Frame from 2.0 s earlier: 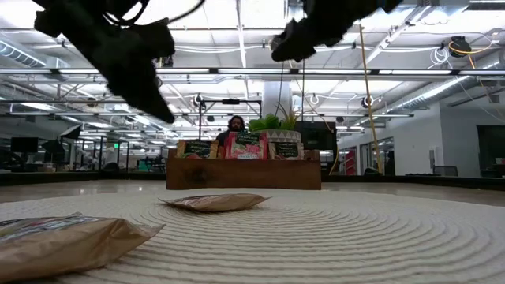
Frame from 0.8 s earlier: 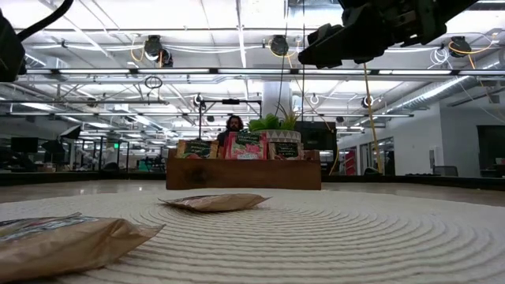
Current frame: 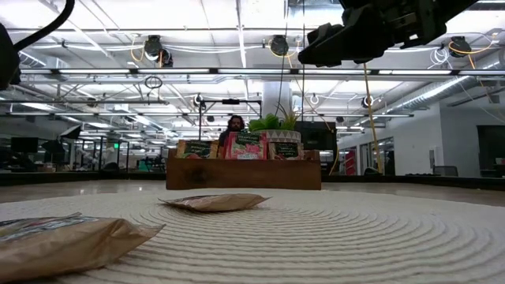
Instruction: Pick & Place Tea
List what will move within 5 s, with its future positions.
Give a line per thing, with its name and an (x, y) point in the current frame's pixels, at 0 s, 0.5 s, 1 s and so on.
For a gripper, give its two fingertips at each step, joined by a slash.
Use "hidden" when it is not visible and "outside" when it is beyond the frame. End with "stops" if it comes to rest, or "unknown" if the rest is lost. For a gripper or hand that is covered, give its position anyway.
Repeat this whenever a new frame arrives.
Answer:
tan tea packet: hidden hidden hidden (11, 133) (212, 79) (255, 75) (260, 74) (259, 77) (257, 82) (256, 85) (261, 88)
robot's left gripper: outside outside outside outside (195, 73)/(195, 73) (239, 79)/(239, 79) (244, 76)/(244, 77) (244, 78)/(244, 78) (243, 79)/(243, 79) (242, 84)/(242, 84) (242, 84)/(241, 84)
robot's right gripper: (309, 53)/(297, 57) (310, 55)/(298, 60) (310, 55)/(298, 60) (306, 60)/(296, 64) (292, 61)/(288, 65) (276, 73)/(276, 76) (276, 76)/(275, 82) (270, 68)/(270, 76) (262, 78)/(261, 85) (263, 81)/(263, 87) (263, 87)/(263, 87)

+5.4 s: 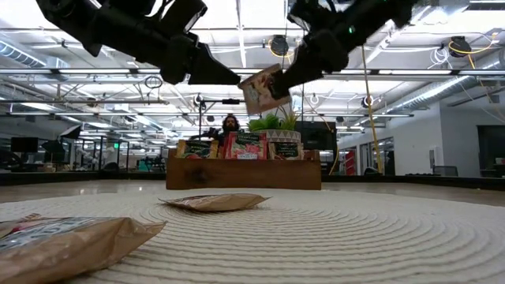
tan tea packet: (265, 90) (290, 115) (294, 131) (298, 142) (294, 149) (292, 158) (290, 160) stops
robot's left gripper: (242, 79)/(242, 79) (238, 87)/(238, 88) (235, 93)/(235, 93) (234, 94)/(234, 95) (234, 94)/(234, 94) (234, 95)/(234, 95) (234, 95)/(234, 95) (231, 101)/(231, 102) (119, 94)/(118, 94) outside outside
robot's right gripper: (273, 91)/(273, 91) (299, 94)/(299, 94) (301, 125)/(301, 125) (306, 138)/(306, 138) (296, 141)/(296, 141) (293, 154)/(293, 154) (292, 150)/(292, 148) (289, 127)/(288, 125) (287, 109)/(287, 107) (295, 105)/(296, 104) (294, 66)/(295, 68)

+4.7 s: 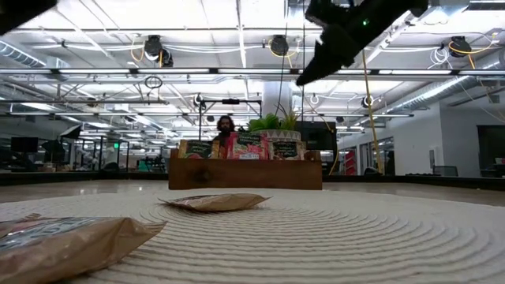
tan tea packet: hidden hidden hidden hidden hidden hidden (30, 129) (219, 67) (242, 73) (258, 73) (264, 77)
robot's left gripper: outside outside outside outside outside outside outside (203, 72)/(203, 72) (231, 74)/(231, 75) (248, 74)/(248, 74) (253, 77)/(253, 77)
robot's right gripper: (296, 88)/(297, 88) (294, 63)/(295, 65) (294, 66)/(295, 68) (302, 86)/(302, 87) (296, 78)/(296, 79) (296, 78)/(296, 79) (296, 78)/(297, 79) (295, 68)/(294, 75) (286, 59)/(284, 73) (277, 61)/(274, 76) (272, 65)/(270, 71)

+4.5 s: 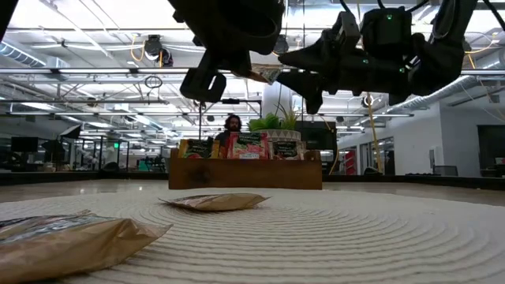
tan tea packet: (258, 73) (264, 77) (270, 81) (296, 80) (293, 109) (289, 145) (295, 148) (293, 155) (287, 154) stops
robot's left gripper: (248, 74)/(248, 74) (253, 77)/(253, 77) (255, 73)/(256, 76) (221, 76)/(223, 76) (219, 103)/(220, 103) (209, 122)/(210, 122) (207, 125)/(209, 125) (208, 123)/(210, 123) (208, 123)/(210, 124) (208, 124)/(210, 124) (205, 129)/(207, 129)
robot's right gripper: (277, 61)/(274, 76) (272, 65)/(270, 71) (276, 74)/(276, 74) (295, 73)/(295, 73) (300, 117)/(300, 117) (287, 134)/(287, 134) (299, 138)/(299, 138) (293, 142)/(293, 142) (279, 146)/(279, 145) (268, 129)/(266, 126) (275, 136)/(274, 136)

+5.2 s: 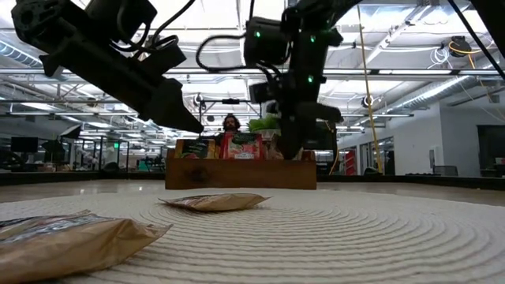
tan tea packet: (215, 203) (215, 203) (215, 203) (215, 203) (215, 203) (215, 203) (215, 203) (210, 198) (205, 179) (209, 109) (246, 78)
brown tea packet: (65, 245) (65, 245) (65, 245) (65, 245) (65, 245) (65, 245) (65, 245) (54, 238) (37, 230) (2, 222) (2, 222)
round white woven placemat: (249, 225) (249, 225) (249, 225) (249, 225) (249, 225) (249, 225) (249, 225) (247, 224) (244, 224) (238, 223) (238, 223)
robot's left gripper: (205, 129)/(206, 130) (205, 129)/(207, 129) (206, 127)/(208, 127) (207, 126)/(208, 126) (207, 134)/(208, 134) (201, 134)/(192, 129) (230, 175)/(224, 170) (217, 208)/(225, 218) (199, 216)/(198, 217) (223, 113)/(222, 115) (246, 91)/(244, 93)
robot's right gripper: (288, 159)/(288, 159) (292, 173)/(292, 173) (296, 174)/(296, 174) (283, 160)/(283, 160) (276, 115)/(276, 115) (296, 112)/(296, 112) (310, 91)/(310, 91) (311, 89)/(311, 89) (311, 87)/(311, 87) (310, 84)/(310, 84) (295, 86)/(293, 91)

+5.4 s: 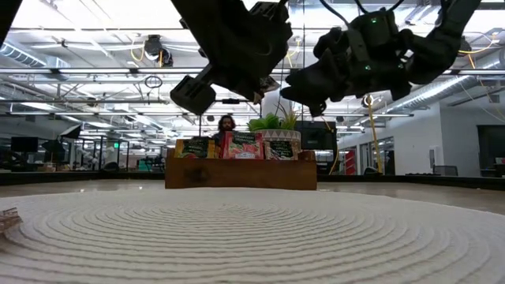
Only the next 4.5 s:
tan tea packet: (260, 85) (267, 85) (272, 87) (272, 104) (279, 126) (284, 138) (285, 144) (286, 151) stops
red tea packet: (244, 155) (244, 155) (244, 155) (244, 155) (247, 148) stops
robot's left gripper: (256, 97)/(254, 99) (265, 97)/(263, 100) (277, 95)/(275, 97) (257, 118)/(255, 126) (239, 120)/(239, 125) (213, 91)/(216, 91) (210, 98)/(213, 98) (211, 97)/(213, 98) (211, 97)/(213, 98) (210, 104)/(210, 101)
robot's right gripper: (285, 80)/(280, 92) (281, 76)/(275, 86) (280, 86)/(279, 87) (274, 90)/(274, 90) (289, 117)/(289, 117) (294, 111)/(294, 111) (301, 119)/(301, 119) (300, 149)/(300, 149) (293, 142)/(293, 141) (288, 126)/(289, 124)

